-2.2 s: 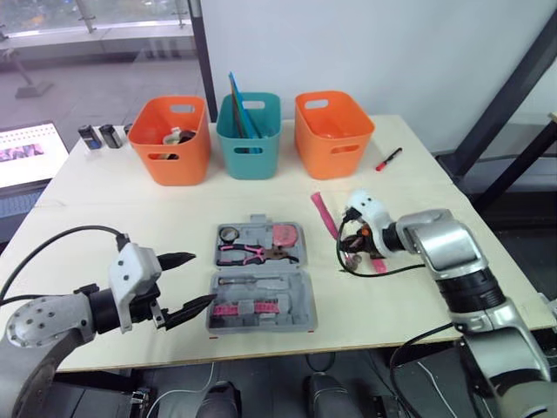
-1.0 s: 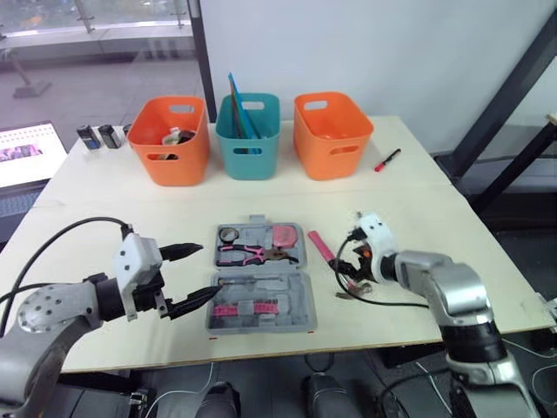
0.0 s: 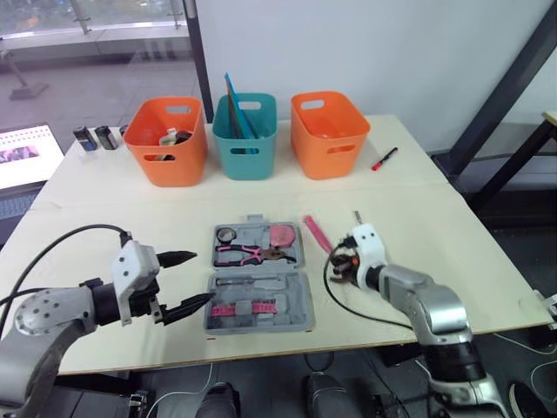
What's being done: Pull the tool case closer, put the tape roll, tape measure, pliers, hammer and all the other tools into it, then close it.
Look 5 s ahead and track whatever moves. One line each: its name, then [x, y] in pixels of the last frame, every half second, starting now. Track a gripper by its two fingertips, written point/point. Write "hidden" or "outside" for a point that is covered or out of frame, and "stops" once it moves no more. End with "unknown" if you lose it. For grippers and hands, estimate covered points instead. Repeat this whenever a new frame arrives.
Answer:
pink-handled hammer: [329, 249] [296, 264] [264, 279] [264, 285] [255, 291] [254, 294] stops
left gripper: [197, 254]/[216, 293] [178, 272]/[198, 308] [159, 289]/[180, 323] [161, 290]/[182, 325] [161, 288]/[183, 322] [162, 289]/[184, 324] [168, 284]/[189, 319] [171, 282]/[192, 317] [172, 284]/[193, 318] [152, 280]/[178, 307] [106, 294]/[139, 311]
right gripper: [339, 256]/[331, 260] [314, 265]/[309, 271] [290, 274]/[286, 281] [285, 279]/[282, 286] [275, 285]/[272, 292] [272, 287]/[269, 296] [269, 282]/[267, 286] [258, 285]/[257, 289] [254, 290]/[254, 294] [297, 262]/[291, 281] [366, 261]/[350, 285]

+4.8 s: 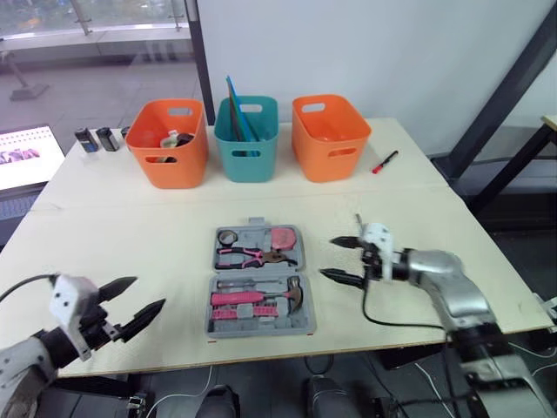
pink-handled screwdriver: [368, 246] [368, 246] [371, 247] [370, 248] [370, 248] [349, 269] [336, 281] [336, 281] [341, 280] [346, 279] [361, 276]
left gripper: [138, 278]/[166, 299] [59, 318]/[98, 328] [102, 293]/[132, 314] [144, 278]/[168, 307] [185, 263]/[204, 300] [188, 265]/[206, 301] [189, 267]/[207, 302] [186, 269]/[205, 305] [183, 266]/[204, 302] [181, 264]/[203, 298] [193, 262]/[213, 299]
right gripper: [330, 241]/[319, 271] [421, 290]/[398, 307] [399, 243]/[377, 259] [381, 242]/[369, 253] [363, 241]/[360, 246] [338, 258]/[336, 262] [325, 261]/[332, 275] [326, 242]/[357, 280] [335, 253]/[358, 282] [345, 264]/[360, 284] [358, 269]/[358, 276]

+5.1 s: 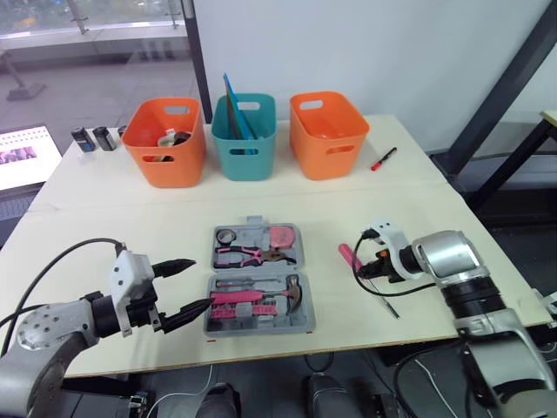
pink-handled hammer: [257, 297] [252, 297] [253, 297] [254, 296] [254, 296] [253, 297] [252, 297] [252, 297] [248, 298] [245, 299] [242, 300]
pink-handled screwdriver: [365, 275] [360, 268] [363, 270] [365, 272] [348, 277] [303, 288] [259, 309] [246, 326] [248, 321] [243, 323] [239, 325]
grey plastic tool case: [259, 280] [255, 280] [256, 280] [257, 280] [257, 280] [256, 280] [255, 280] [255, 280] [251, 281] [247, 282] [244, 282]
left gripper: [196, 261]/[215, 299] [198, 264]/[217, 301] [195, 265]/[214, 302] [192, 267]/[211, 303] [187, 274]/[205, 310] [177, 289]/[195, 327] [169, 310]/[185, 350] [159, 315]/[177, 357] [157, 317]/[174, 360] [156, 315]/[174, 357] [155, 313]/[174, 355]
right gripper: [361, 269]/[357, 274] [339, 260]/[335, 265] [349, 262]/[343, 267] [359, 264]/[351, 269] [349, 270]/[341, 277] [307, 283]/[302, 291] [265, 305]/[263, 313] [247, 321]/[245, 330] [248, 318]/[246, 327] [243, 319]/[241, 328] [239, 320]/[237, 328]

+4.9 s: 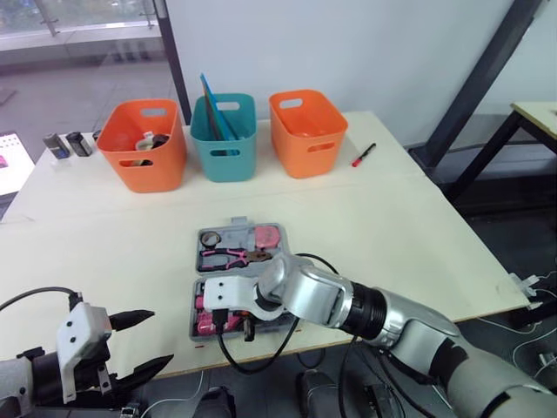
pink-handled hammer: [242, 300] [242, 300] [242, 300] [242, 300] [242, 300] [243, 299] [246, 297] [248, 296] [250, 297] [253, 302] [254, 309]
pink-handled screwdriver: [239, 325] [238, 325] [238, 325] [238, 325] [238, 325] [239, 324] [241, 323] [243, 323] [246, 324] [249, 331] [250, 339]
grey plastic tool case: [244, 282] [244, 282] [244, 282] [244, 282] [244, 282] [245, 282] [248, 281] [250, 280] [253, 281] [255, 287] [257, 293]
left gripper: [155, 313]/[174, 354] [154, 313]/[173, 355] [154, 312]/[173, 354] [157, 308]/[176, 348] [158, 304]/[177, 343] [167, 297]/[183, 329] [184, 287]/[192, 306] [200, 277]/[202, 284] [212, 273]/[210, 275] [214, 278]/[212, 281] [215, 286]/[213, 288]
right gripper: [239, 320]/[238, 328] [237, 320]/[235, 328] [231, 322]/[229, 328] [236, 318]/[235, 323] [236, 314]/[235, 319] [245, 305]/[244, 309] [267, 290]/[266, 294] [288, 275]/[287, 278] [293, 269]/[293, 272] [293, 273]/[292, 275] [293, 278]/[293, 281]

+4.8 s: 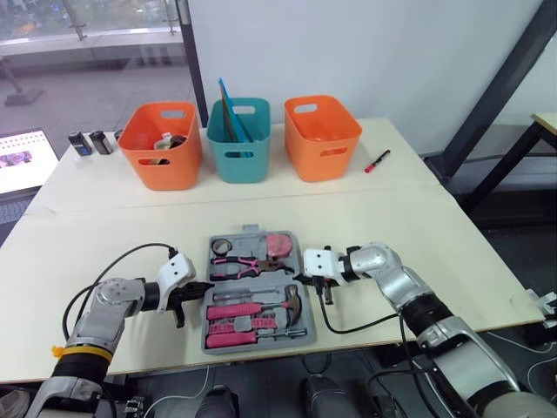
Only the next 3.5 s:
grey plastic tool case: [257, 292] [256, 296] [256, 298] [255, 298] [251, 297] [248, 297] [249, 305] [253, 319]
left gripper: [215, 284]/[213, 286] [214, 289]/[212, 291] [215, 297]/[213, 300] [218, 306]/[218, 310] [220, 310]/[220, 314] [222, 314]/[222, 318] [196, 311]/[196, 315] [150, 304]/[151, 306]
right gripper: [293, 277]/[293, 280] [293, 280]/[293, 283] [300, 271]/[298, 277] [306, 250]/[300, 261] [289, 239]/[288, 248] [273, 229]/[276, 235] [287, 230]/[290, 245] [323, 239]/[321, 269]

